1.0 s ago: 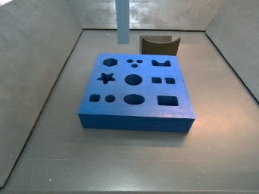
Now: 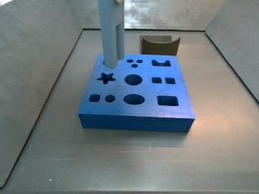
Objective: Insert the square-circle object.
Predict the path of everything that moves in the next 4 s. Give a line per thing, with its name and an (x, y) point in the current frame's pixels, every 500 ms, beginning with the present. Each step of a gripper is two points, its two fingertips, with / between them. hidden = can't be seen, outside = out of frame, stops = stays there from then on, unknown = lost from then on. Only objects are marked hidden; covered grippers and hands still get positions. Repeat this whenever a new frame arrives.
light blue square-circle peg: (112, 25) (110, 33) (109, 37) (107, 40) (100, 58) (99, 66) (98, 65) (97, 63) (96, 68)
robot gripper: (120, 3)/(105, 1) (118, 19)/(105, 16) (113, 28)/(106, 23) (108, 31)/(107, 25) (98, 51)/(100, 44) (98, 60)/(99, 52) (95, 58)/(97, 51) (94, 57)/(97, 50) (93, 62)/(95, 55)

